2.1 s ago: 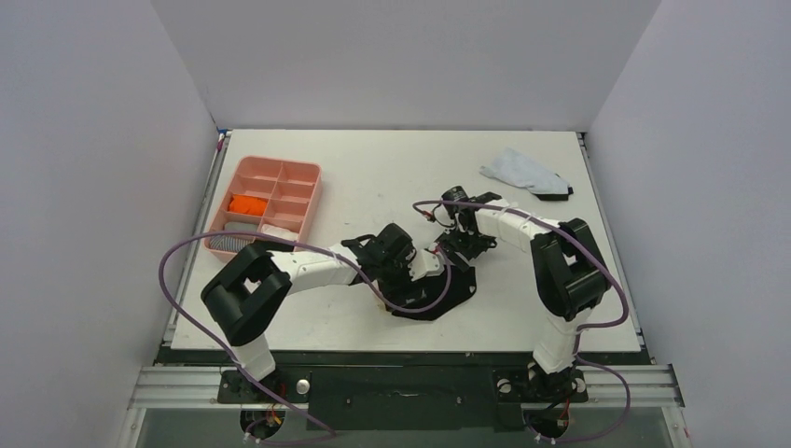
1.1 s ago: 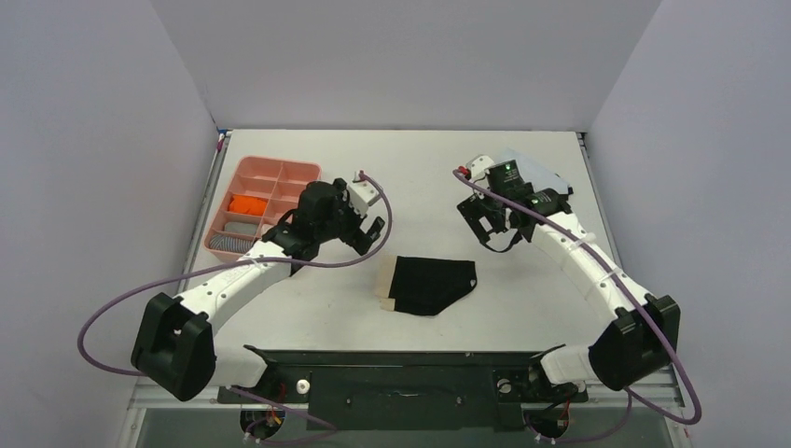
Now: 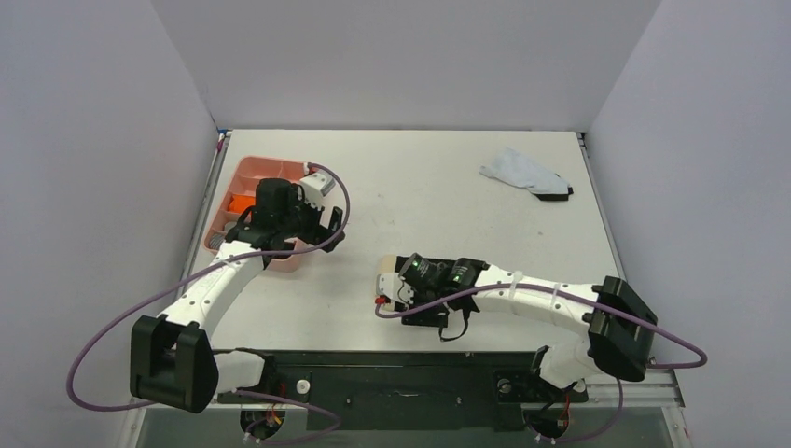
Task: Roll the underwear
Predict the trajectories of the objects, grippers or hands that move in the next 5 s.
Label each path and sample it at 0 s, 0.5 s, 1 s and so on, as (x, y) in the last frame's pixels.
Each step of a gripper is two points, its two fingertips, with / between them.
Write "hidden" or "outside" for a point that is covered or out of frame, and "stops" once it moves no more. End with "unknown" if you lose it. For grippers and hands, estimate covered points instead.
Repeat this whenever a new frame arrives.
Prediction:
black underwear with beige waistband: (426, 283) (426, 283) (426, 281) (428, 277) (433, 273) (437, 271) (438, 270) (438, 270) (439, 273) (441, 276) (443, 280)
robot's left gripper: (317, 219)/(344, 234) (312, 217)/(340, 233) (313, 218)/(340, 235) (317, 233)/(342, 253) (358, 257)/(372, 287) (395, 279)/(403, 314) (408, 272)/(419, 306) (406, 273)/(415, 307) (407, 287)/(411, 304) (406, 290)/(406, 291) (407, 309)/(407, 310)
robot's right gripper: (432, 314)/(435, 283) (427, 320)/(427, 293) (432, 310)/(433, 303) (438, 301)/(438, 301) (440, 287)/(440, 287) (444, 285)/(444, 285) (446, 286)/(446, 286) (447, 285)/(447, 285) (447, 286)/(447, 286) (449, 292)/(449, 292) (453, 299)/(453, 299)

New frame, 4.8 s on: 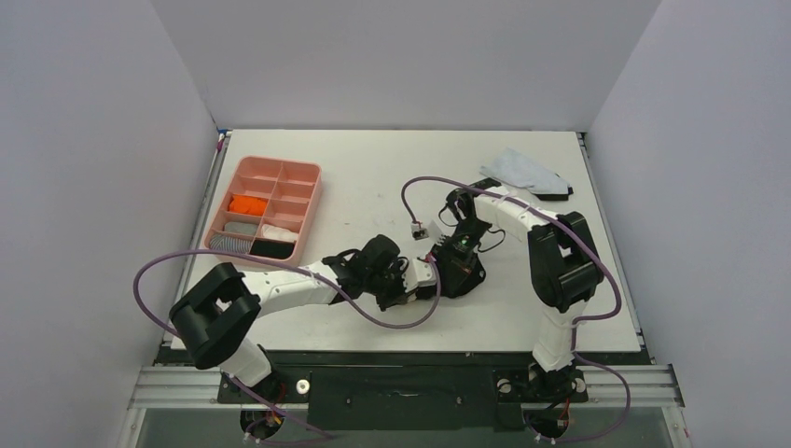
black underwear with beige waistband: (442, 277) (443, 283) (445, 280) (451, 277) (457, 277) (460, 277) (460, 277) stops
robot's left gripper: (406, 300)/(407, 301) (403, 301)/(403, 302) (401, 289)/(401, 290) (400, 282)/(407, 287) (405, 258)/(414, 278) (416, 276)/(419, 306) (417, 269)/(420, 304) (417, 270)/(420, 301) (417, 270)/(418, 303) (418, 275)/(417, 308) (424, 279)/(424, 310)
robot's right gripper: (450, 294)/(450, 294) (451, 294)/(451, 294) (447, 279)/(447, 279) (453, 277)/(453, 277) (460, 283)/(460, 283) (462, 285)/(462, 285) stops

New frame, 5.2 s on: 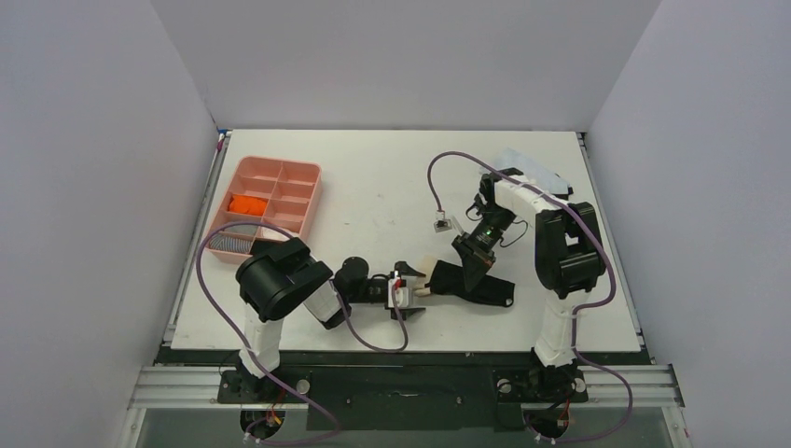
robot's left gripper: (425, 279)/(426, 307) (428, 278)/(429, 299) (429, 284)/(430, 293) (430, 292)/(430, 292) (428, 296)/(428, 296) (424, 313)/(424, 313) (423, 297)/(423, 297) (424, 296)/(428, 298) (421, 288)/(430, 292) (409, 281)/(420, 292) (415, 275)/(423, 290)

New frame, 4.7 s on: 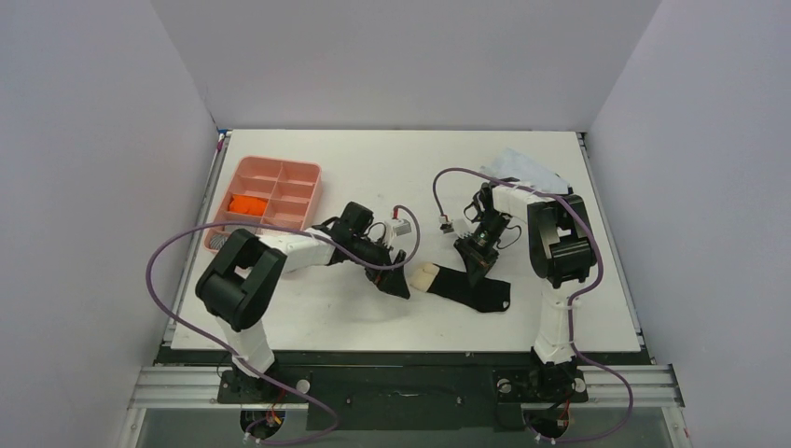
black underwear with beige waistband: (462, 286) (462, 286) (462, 284) (463, 278) (463, 278) (462, 277) (457, 273) (453, 267) (445, 264) (441, 263) (450, 269)
robot's left gripper: (399, 283)/(410, 296) (434, 274)/(440, 288) (434, 271)/(443, 280) (432, 272)/(441, 284) (433, 271)/(442, 284) (431, 270)/(442, 281) (430, 270)/(439, 283) (423, 259)/(430, 274) (372, 233)/(383, 253) (318, 223)/(336, 239) (315, 224)/(334, 239)
robot's right gripper: (471, 289)/(471, 289) (471, 289)/(471, 289) (471, 289)/(471, 289) (472, 279)/(475, 277) (481, 268)/(486, 266) (491, 284)/(495, 281) (492, 291)/(496, 288) (486, 264)/(490, 261) (447, 231)/(453, 223) (435, 258)/(440, 248) (410, 283)/(414, 274)

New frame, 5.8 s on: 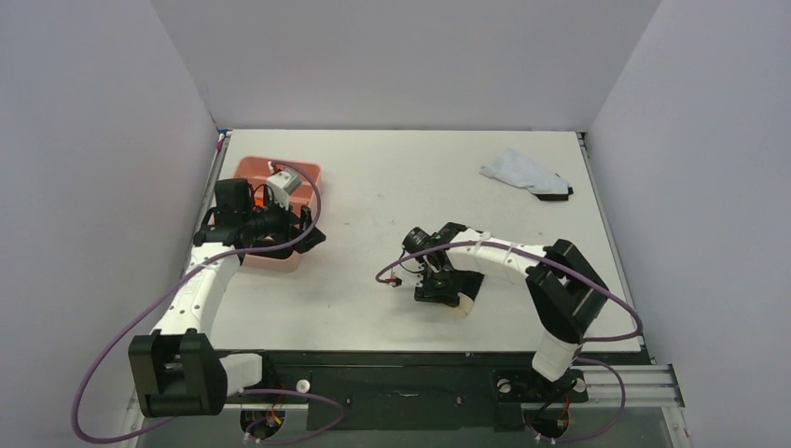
black underwear with beige waistband: (465, 278) (468, 272) (470, 269) (469, 269) (465, 268) (448, 265) (428, 264) (430, 268) stops
robot's left gripper: (302, 221)/(325, 236) (296, 221)/(321, 232) (296, 217)/(322, 227) (296, 214)/(322, 223) (296, 215)/(322, 224) (295, 214)/(321, 224) (296, 229)/(321, 243) (320, 240)/(338, 264) (379, 277)/(385, 310) (412, 279)/(417, 313) (425, 276)/(430, 310)
robot's right gripper: (452, 306)/(454, 293) (458, 321)/(462, 301) (454, 313)/(460, 293) (456, 318)/(462, 298) (461, 312)/(462, 308) (442, 306)/(442, 304) (425, 301)/(425, 300) (431, 297)/(431, 296) stops

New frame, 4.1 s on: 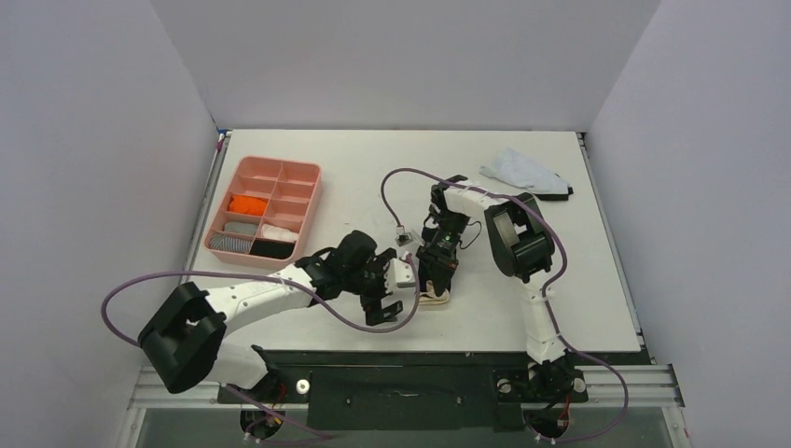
robot's left gripper: (393, 284)/(397, 318) (415, 277)/(421, 311) (427, 277)/(431, 312) (430, 284)/(433, 313) (431, 293)/(433, 309) (434, 297)/(434, 297) (437, 301)/(437, 301) (442, 297)/(442, 298) (445, 291)/(445, 291) stops
robot's right gripper: (437, 299)/(438, 299) (437, 298)/(437, 298) (437, 298)/(437, 298) (437, 298)/(437, 298) (437, 298)/(437, 298) (439, 298)/(439, 298) (445, 293)/(446, 290) (463, 277)/(465, 275) (476, 273)/(483, 266) (458, 287)/(467, 271) (451, 302)/(455, 283)

